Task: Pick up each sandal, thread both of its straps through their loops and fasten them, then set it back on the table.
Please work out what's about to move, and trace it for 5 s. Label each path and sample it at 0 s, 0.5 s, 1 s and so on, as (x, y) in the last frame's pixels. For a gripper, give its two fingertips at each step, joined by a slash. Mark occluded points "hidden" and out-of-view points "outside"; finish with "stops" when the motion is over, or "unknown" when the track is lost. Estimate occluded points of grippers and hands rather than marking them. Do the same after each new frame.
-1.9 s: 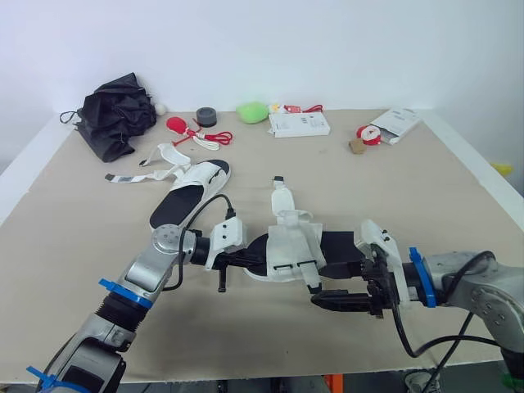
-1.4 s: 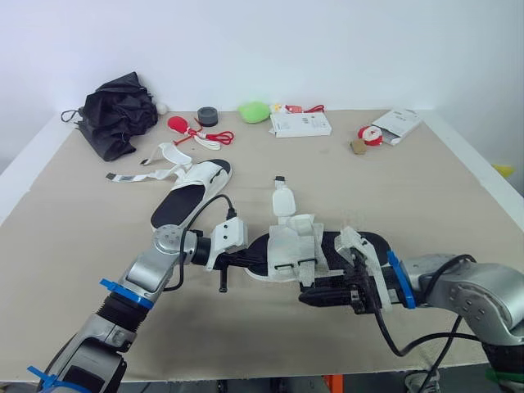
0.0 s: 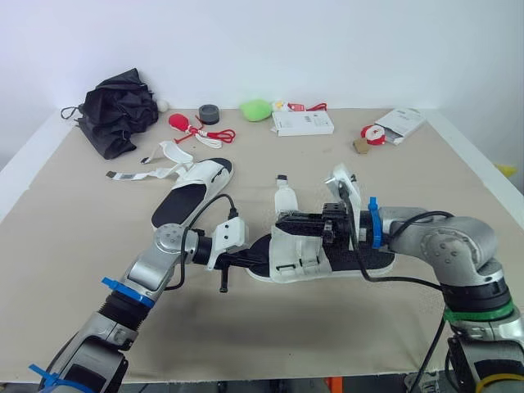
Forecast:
right gripper: (277, 221)/(275, 225) (304, 197)/(299, 202) (320, 192)/(311, 197) (316, 207)/(309, 211) (305, 199)/(302, 201) (292, 196)/(290, 199) (297, 191)/(294, 194) (302, 194)/(299, 196) (305, 199)/(302, 201) (304, 194)/(300, 196) (281, 192)/(275, 195)

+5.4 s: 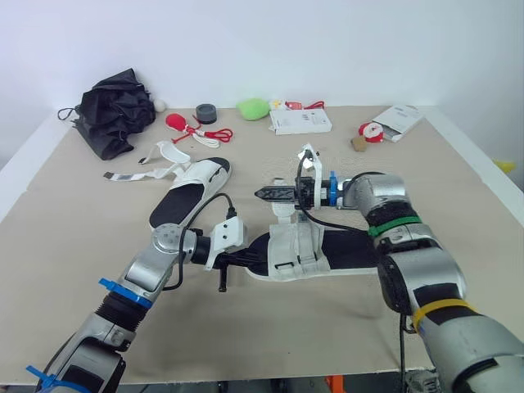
white and black sandal: (315, 251) (315, 250) (314, 250) (314, 250) (317, 255) (321, 261) (323, 263) (323, 264) (321, 262) stops
right gripper: (262, 191)/(255, 194) (261, 182)/(255, 186) (260, 173)/(255, 177) (260, 164)/(255, 169) (268, 192)/(270, 205) (277, 220)/(285, 241) (297, 246)/(301, 279) (303, 292)/(300, 327) (297, 285)/(291, 314) (292, 287)/(288, 310) (289, 291)/(287, 296)

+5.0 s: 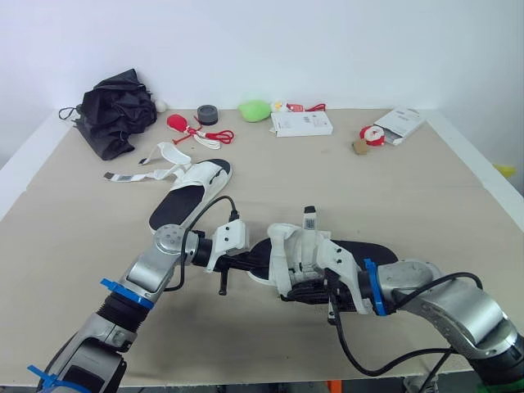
right gripper: (289, 291)/(287, 296) (290, 242)/(287, 246) (289, 237)/(287, 240) (289, 242)/(287, 245) (290, 246)/(289, 249) (289, 256)/(287, 259) (288, 232)/(286, 235) (289, 246)/(287, 249) (291, 259)/(289, 263) (292, 268)/(290, 271) (290, 269)/(288, 272)

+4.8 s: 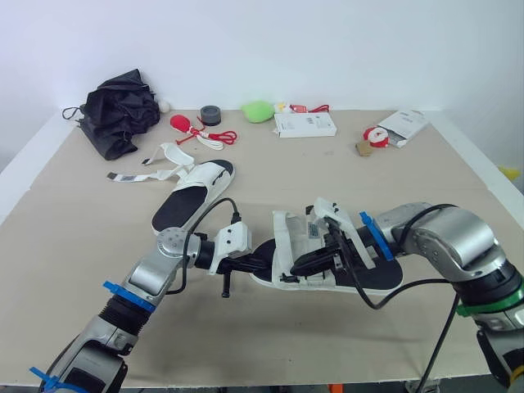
right gripper: (292, 269)/(290, 272) (287, 269)/(286, 272) (290, 265)/(286, 285) (285, 255)/(282, 270) (278, 243)/(276, 248) (286, 247)/(286, 261) (298, 256)/(300, 285) (307, 291)/(309, 335) (297, 288)/(286, 325) (282, 287)/(269, 325) (281, 295)/(276, 308)

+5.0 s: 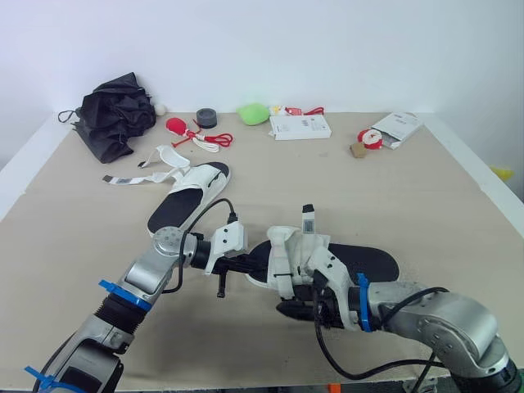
white and black sandal: (318, 264) (318, 262) (318, 263) (319, 264) (321, 264) (322, 264) (321, 263) (320, 260) (333, 244) (387, 204) (393, 202)
left gripper: (274, 266)/(273, 269) (274, 267)/(273, 270) (275, 266)/(274, 269) (276, 265)/(275, 269) (275, 260)/(274, 264) (270, 235)/(269, 238) (235, 237)/(235, 240) (228, 252)/(227, 255) (231, 242)/(231, 245) (242, 213)/(242, 216) (250, 205)/(251, 209)
right gripper: (281, 295)/(276, 308) (277, 310)/(274, 316) (271, 274)/(269, 278) (266, 238)/(264, 241) (292, 210)/(282, 217) (337, 221)/(325, 244) (352, 259)/(340, 292) (327, 262)/(313, 287) (329, 243)/(317, 255) (378, 185)/(362, 196) (382, 183)/(355, 201)

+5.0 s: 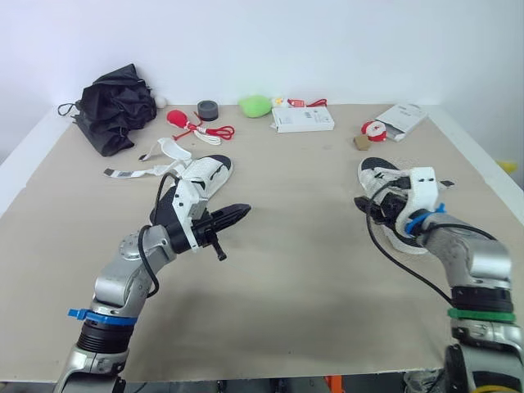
white and black sandal: (189, 191) (189, 191) (189, 191) (189, 191) (189, 191) (203, 204) (219, 232) (230, 242) (239, 239) (242, 241) (242, 242)
left gripper: (250, 205)/(251, 209) (233, 209)/(234, 212) (206, 197)/(210, 202) (208, 180)/(219, 193) (210, 173)/(219, 184) (224, 195)/(230, 202) (234, 240)/(238, 247) (244, 257)/(246, 264) (256, 253)/(258, 260) (261, 255)/(264, 262) (261, 257)/(264, 264)
right gripper: (382, 183)/(355, 201) (359, 212)/(338, 235) (314, 205)/(296, 228) (302, 201)/(282, 224) (297, 198)/(275, 221) (309, 195)/(288, 217) (324, 200)/(308, 221) (312, 221)/(306, 232) (292, 235)/(290, 239) (276, 242)/(276, 245) (274, 246)/(275, 249)

